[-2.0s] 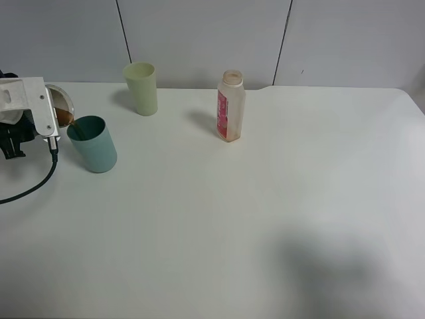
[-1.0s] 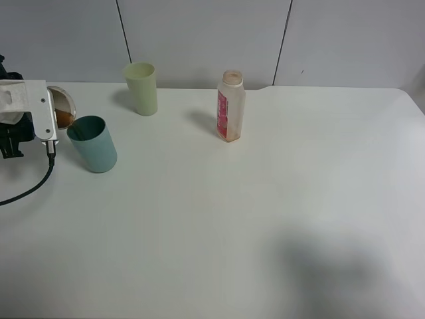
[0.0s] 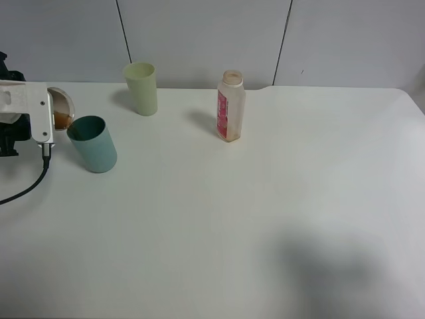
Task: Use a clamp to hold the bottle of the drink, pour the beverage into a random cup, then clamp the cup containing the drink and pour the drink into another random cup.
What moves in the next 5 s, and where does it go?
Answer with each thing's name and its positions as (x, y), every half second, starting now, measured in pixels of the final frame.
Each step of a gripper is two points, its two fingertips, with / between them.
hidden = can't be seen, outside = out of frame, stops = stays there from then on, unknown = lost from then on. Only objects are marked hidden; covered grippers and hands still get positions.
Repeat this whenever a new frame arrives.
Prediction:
white paper cup with blue sleeve: (39, 106) (39, 106) (40, 105) (40, 104) (40, 104) (45, 104) (44, 104) (46, 103) (51, 94) (51, 93) (57, 94)
black robot gripper: (30, 124)/(27, 82) (30, 123)/(27, 81) (29, 122)/(28, 80) (29, 121)/(29, 79) (29, 121)/(30, 79) (33, 120)/(35, 77) (32, 118)/(36, 76) (33, 117)/(37, 75) (37, 109)/(43, 67) (37, 108)/(43, 65) (42, 109)/(51, 67)

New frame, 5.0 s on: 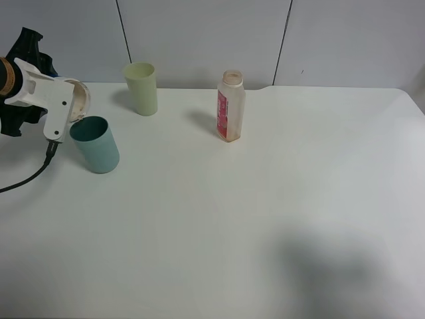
white paper cup with blue sleeve: (58, 94) (56, 93) (64, 94) (66, 96) (67, 99) (64, 91) (36, 63) (15, 41) (18, 47) (29, 60) (25, 82)
black robot gripper: (42, 109)/(51, 67) (40, 107)/(51, 66) (46, 108)/(58, 66) (50, 111)/(58, 69) (54, 114)/(57, 71) (54, 113)/(48, 71) (43, 86)/(17, 58) (30, 65)/(1, 47) (38, 68)/(5, 55) (53, 78)/(15, 72) (49, 94)/(12, 92)

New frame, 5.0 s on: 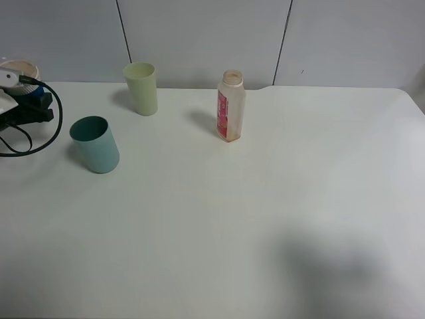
white paper cup with blue sleeve: (25, 84) (33, 106) (35, 116) stops
black robot gripper: (49, 96)/(11, 94) (58, 114)/(20, 113) (62, 123)/(23, 122) (63, 123)/(21, 121) (65, 122)/(16, 121) (61, 113)/(10, 112) (53, 97)/(2, 97) (37, 66)/(1, 67) (20, 36)/(0, 38) outside outside

